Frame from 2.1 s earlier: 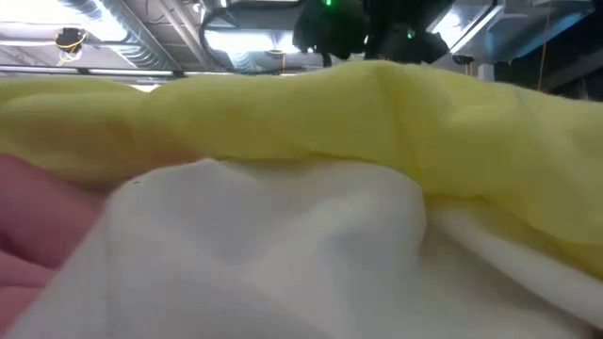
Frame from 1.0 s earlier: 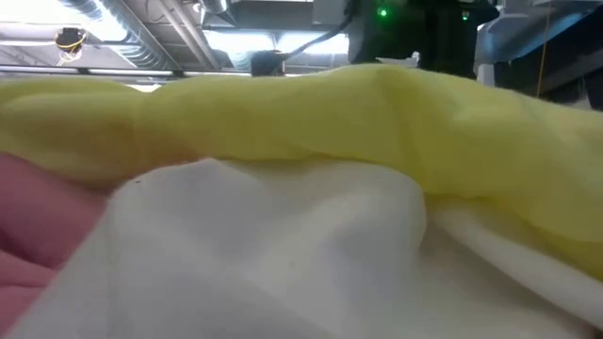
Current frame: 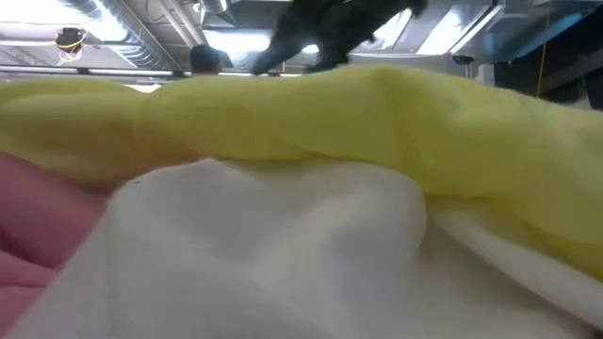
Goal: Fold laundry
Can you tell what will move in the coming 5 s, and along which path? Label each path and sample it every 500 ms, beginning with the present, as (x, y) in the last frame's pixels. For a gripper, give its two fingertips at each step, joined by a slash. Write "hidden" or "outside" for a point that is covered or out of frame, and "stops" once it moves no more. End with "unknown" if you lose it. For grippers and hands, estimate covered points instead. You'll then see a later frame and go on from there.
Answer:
yellow shirt: (330, 149) (330, 149) (330, 149) (329, 148) (325, 144) (320, 132) (363, 127) (363, 129) (359, 123) (354, 115) (353, 115)
pink garment: (61, 235) (61, 235) (61, 235) (61, 235) (61, 234) (64, 227) (71, 218) (71, 218) (68, 221) (65, 225) (64, 226)
robot's left gripper: outside outside outside outside outside outside outside outside outside (585, 104)/(592, 93) outside
robot's right gripper: (255, 69)/(277, 99) (207, 49)/(225, 88) outside/(190, 6) (217, 83)/(236, 107) (184, 119)/(184, 120) (167, 121)/(167, 121) (217, 101)/(218, 103) (346, 77)/(358, 101) (459, 77)/(471, 97) (488, 82)/(500, 102) outside/(484, 4)

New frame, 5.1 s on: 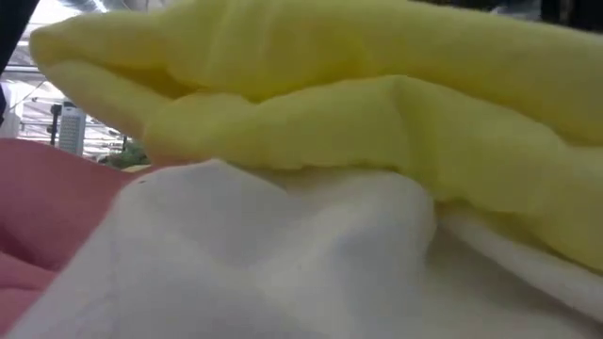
robot's right gripper: outside outside (199, 57)/(218, 75) (157, 139)/(180, 153) (171, 150)/(172, 150) (208, 111)/(208, 111) (339, 110)/(339, 110) (415, 139)/(415, 139) (418, 134)/(420, 134) (307, 79)/(333, 98) (276, 155)/(305, 170)

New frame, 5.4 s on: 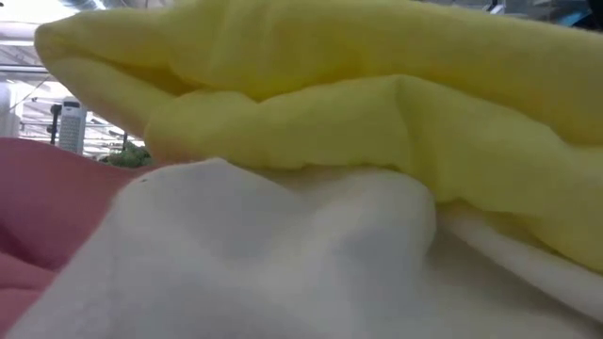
yellow shirt: (353, 115) (353, 115) (353, 115) (353, 115) (358, 121) (382, 152) (269, 168) (186, 178) (181, 182) stops
white garment: (278, 261) (278, 261) (278, 261) (278, 261) (273, 261) (246, 264) (210, 279) (202, 290) stops
pink garment: (64, 226) (64, 226) (64, 226) (64, 226) (61, 225) (43, 220) hidden hidden hidden hidden hidden
robot's left gripper: outside outside outside outside (190, 5)/outside (230, 128)/(197, 130) (115, 48)/(115, 48) (123, 54)/(123, 54) (43, 57)/(43, 57) (59, 58)/(59, 58) (63, 59)/(63, 59)
robot's right gripper: (287, 167)/(290, 169) (261, 137)/(273, 148) (261, 107)/(291, 128) (345, 44)/(364, 60) (373, 46)/(390, 58) (381, 52)/(400, 63) (365, 46)/(384, 63) outside/(335, 48) (263, 70)/(290, 108) (283, 102)/(306, 137) (289, 153)/(292, 156)

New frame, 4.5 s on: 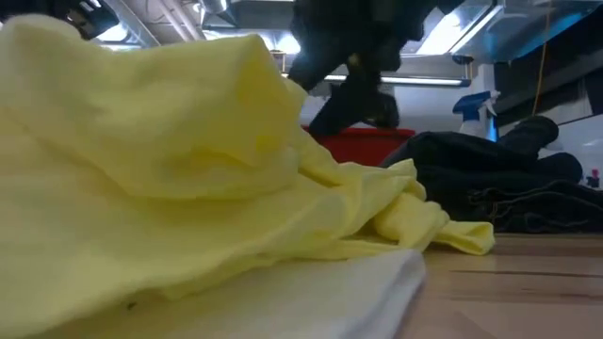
yellow shirt: (179, 181) (179, 179) (179, 202) (183, 197) (180, 202) (209, 225) (202, 170) (234, 143) (240, 134) (248, 137) (275, 151)
white garment: (198, 292) (198, 292) (196, 294) (193, 296) (192, 296) (188, 299) (177, 290) (162, 265) (155, 254) (154, 251) (153, 246)
robot's left gripper: (59, 58)/(59, 58) (63, 59)/(63, 59) (48, 55)/(48, 55) (28, 49)/(28, 49) (44, 50)/(44, 50) (76, 51)/(76, 51) (77, 48)/(77, 48) outside (136, 31)/(136, 31) (158, 37)/(158, 37) (210, 69)/(210, 69)
robot's right gripper: (283, 102)/(306, 137) (289, 153)/(292, 156) (391, 169)/(391, 169) (380, 52)/(388, 77) outside/(221, 34) outside/(99, 191) (81, 57)/(85, 60) outside outside (260, 66)/(268, 73) (303, 83)/(303, 83)

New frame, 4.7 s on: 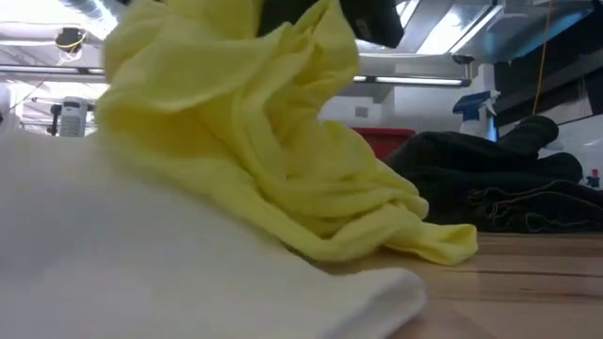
yellow shirt: (259, 141) (286, 158) (311, 170) (329, 183) (334, 188) (334, 188) (334, 188) (334, 189) (334, 190) (334, 192) (318, 190)
robot's left gripper: (184, 41)/(184, 41) (216, 98)/(216, 98) (253, 111)/(253, 111) (271, 173)/(271, 173) (258, 159)/(258, 156) (231, 122)/(228, 117) (237, 153)/(237, 153) (243, 200)/(243, 200) (230, 209)/(230, 209) (229, 209)/(229, 209) (184, 204)/(184, 204)
robot's right gripper: (264, 67)/(265, 68) (299, 93)/(299, 93) (330, 106)/(330, 106) (360, 171)/(361, 172) (346, 91)/(366, 113) (324, 95)/(337, 112) (300, 117)/(300, 118) (303, 160)/(303, 160) (324, 123)/(324, 123) (341, 176)/(341, 176) (384, 154)/(384, 154)

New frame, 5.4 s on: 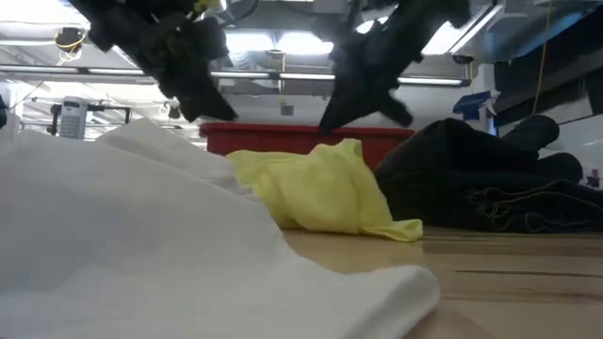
yellow shirt: (307, 190) (311, 191) (316, 191) (316, 191) (317, 189) (321, 185) (299, 177) (277, 170) (264, 166) (259, 164) (269, 162)
robot's left gripper: (232, 119)/(232, 119) (241, 196)/(241, 196) (216, 150)/(216, 149) (186, 189)/(192, 178) (202, 218)/(214, 194) (245, 166)/(245, 165) (239, 119)/(239, 119) (238, 101)/(238, 101) (237, 102)/(237, 102) (237, 102)/(237, 102) (246, 97)/(246, 97)
robot's right gripper: (323, 127)/(323, 127) (345, 190)/(345, 190) (318, 131)/(321, 133) (306, 114)/(332, 136) (306, 113)/(333, 138) (314, 113)/(338, 137) (326, 129)/(333, 138) (254, 176)/(254, 176) (250, 142)/(251, 143) (287, 108)/(303, 127) (343, 156)/(344, 157)

